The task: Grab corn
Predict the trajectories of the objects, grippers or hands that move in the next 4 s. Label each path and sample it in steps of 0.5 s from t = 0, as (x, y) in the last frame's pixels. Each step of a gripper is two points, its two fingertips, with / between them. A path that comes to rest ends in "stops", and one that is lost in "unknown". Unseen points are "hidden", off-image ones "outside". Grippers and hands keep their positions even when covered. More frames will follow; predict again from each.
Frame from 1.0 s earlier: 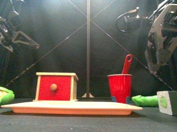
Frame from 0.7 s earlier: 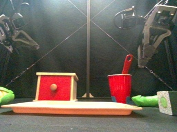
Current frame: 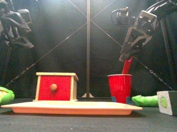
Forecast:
left gripper: (33, 46)/(30, 31) (29, 52)/(33, 39) (22, 61)/(30, 53) (14, 70)/(25, 63) (3, 79)/(17, 77) (0, 88)/(15, 87) (0, 92)/(14, 94) (0, 93)/(13, 96) (0, 95)/(12, 98)
right gripper: (122, 61)/(120, 60) (118, 59)/(116, 58) (117, 59)/(116, 58) (118, 62)/(117, 61) (119, 64)/(118, 63) (119, 65)/(118, 63) stops

